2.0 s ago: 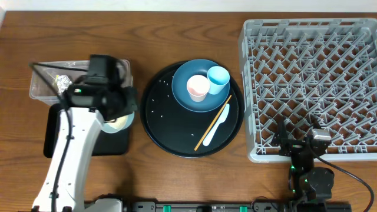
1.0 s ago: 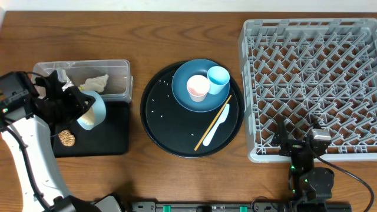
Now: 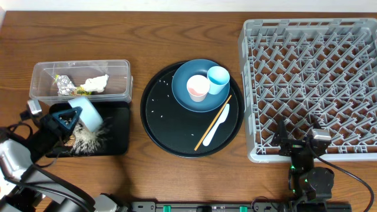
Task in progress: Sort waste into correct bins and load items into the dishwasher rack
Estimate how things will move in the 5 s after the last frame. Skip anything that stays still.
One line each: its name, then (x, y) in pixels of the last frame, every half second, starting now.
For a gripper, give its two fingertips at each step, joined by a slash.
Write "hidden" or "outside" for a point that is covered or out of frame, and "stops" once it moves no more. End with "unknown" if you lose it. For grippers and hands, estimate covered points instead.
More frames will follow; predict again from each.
light blue bowl: (86, 114) (84, 111) (82, 109) (80, 110) (83, 112) (87, 114) (85, 110) (87, 109) (86, 110) (85, 109) (90, 101)
robot's left gripper: (81, 109)/(80, 109) (79, 107)/(79, 107) (75, 105)/(75, 104) (73, 104)/(73, 104) (76, 106)/(76, 106) (77, 107)/(76, 106) (76, 104)/(76, 104) (77, 101)/(76, 101) (77, 102)/(77, 102) (76, 102)/(76, 101) (80, 92)/(80, 92)

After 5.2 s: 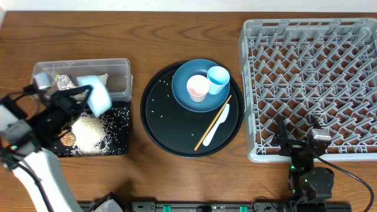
light blue bowl: (94, 95) (140, 104) (154, 116) (161, 120) (168, 121) stops
robot's left gripper: (95, 87)/(95, 87) (153, 99)/(153, 99) (170, 115)/(170, 115) (174, 116)/(176, 116) (168, 116)/(188, 117) (166, 106)/(187, 108) (159, 112)/(187, 115) (161, 118)/(167, 118) (168, 115)/(169, 115) (159, 114)/(159, 114) (167, 108)/(167, 108)
robot's right gripper: (281, 118)/(313, 121) (281, 118)/(313, 121) (281, 118)/(313, 121) (281, 118)/(313, 121) (281, 118)/(313, 121) (281, 118)/(313, 121) (281, 118)/(313, 121) (274, 120)/(305, 120) (254, 129)/(273, 124) (254, 120)/(275, 117) (251, 108)/(275, 111)

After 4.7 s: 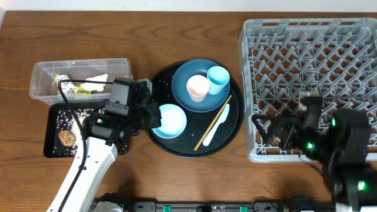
pink cup: (198, 88) (198, 88) (198, 88) (198, 88) (199, 90) (197, 83) (197, 79) (205, 81) (215, 84) (219, 85) (221, 84)
light blue cup: (217, 79) (217, 79) (217, 79) (217, 79) (218, 79) (208, 76) (201, 86) (201, 98) stops
robot's left gripper: (159, 114)/(159, 114) (176, 90)/(177, 90) (180, 83)/(193, 80) (184, 92)/(198, 89) (183, 91)/(193, 88) (191, 83)/(191, 83) (176, 75)/(176, 75) (194, 77)/(194, 77) (206, 84)/(206, 84) stops
robot's right gripper: (253, 116)/(277, 116) (249, 109)/(273, 112) (254, 115)/(281, 117) (257, 115)/(285, 119) (257, 117)/(286, 120) (258, 119)/(285, 122) (243, 112)/(253, 105) (240, 115)/(242, 99) (240, 114)/(238, 93) (237, 114)/(235, 93) (235, 112)/(235, 88)

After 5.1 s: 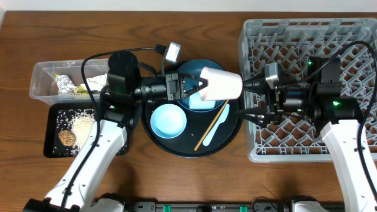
pink cup: (221, 84) (223, 87) (222, 88) (221, 91) (221, 90) (219, 84) (223, 67) (257, 40) (314, 32) (351, 30) (364, 21)
robot's left gripper: (208, 83)/(208, 83) (210, 85)/(210, 85) (210, 86)/(210, 86) (210, 86)/(210, 86) (210, 87)/(210, 87) (207, 84)/(208, 84) (189, 80)/(189, 80) (186, 90)/(187, 90) (177, 108)/(178, 108) (163, 122)/(164, 122) (146, 126)/(170, 117)
robot's right gripper: (234, 111)/(235, 87) (235, 110)/(235, 84) (236, 109)/(234, 82) (232, 111)/(229, 83) (227, 107)/(224, 87) (226, 98)/(224, 81) (232, 78)/(231, 62) (267, 50)/(270, 42) (323, 40)/(325, 38) (362, 43)/(363, 43) (375, 31)/(376, 30)

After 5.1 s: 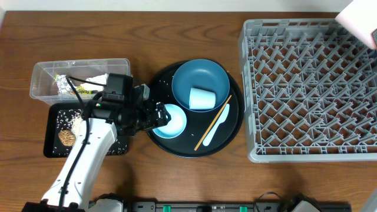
pink cup: (366, 19) (344, 17) (326, 25) (312, 39) (307, 44) (286, 45) (273, 51) (271, 65) (271, 67) (269, 73) (269, 74)
robot's right gripper: (376, 30)/(376, 30) (346, 25)/(344, 24) (329, 31)/(328, 36) (309, 49)/(324, 53) (301, 50)/(319, 52) (282, 48)/(297, 48) (270, 51)/(284, 51) (269, 64)/(283, 64) (269, 66)/(284, 66) (266, 74)/(280, 74) (266, 73)/(280, 73)

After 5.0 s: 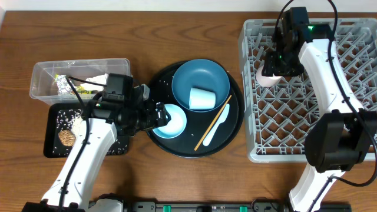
pink cup: (269, 74) (262, 82) stops
light blue cup: (202, 99) (202, 99) (202, 99) (202, 99) (202, 99) (202, 99) (202, 99) (201, 96) (201, 92) (200, 88) (194, 71)
robot's left gripper: (146, 126)/(170, 118) (146, 126)/(170, 118) (146, 126)/(170, 118) (147, 120)/(171, 112) (174, 91)/(195, 92) (184, 98)/(201, 100) (187, 98)/(204, 100) (192, 103)/(208, 105) (199, 99)/(204, 99) (202, 95)/(203, 95) (198, 75)/(198, 75)
robot's right gripper: (266, 73)/(280, 73) (259, 75)/(286, 75) (263, 67)/(294, 67) (264, 73)/(294, 74) (264, 74)/(294, 75) (264, 75)/(294, 76) (264, 75)/(294, 76) (264, 75)/(294, 76) (264, 75)/(294, 76) (263, 76)/(295, 77) (246, 80)/(267, 76)

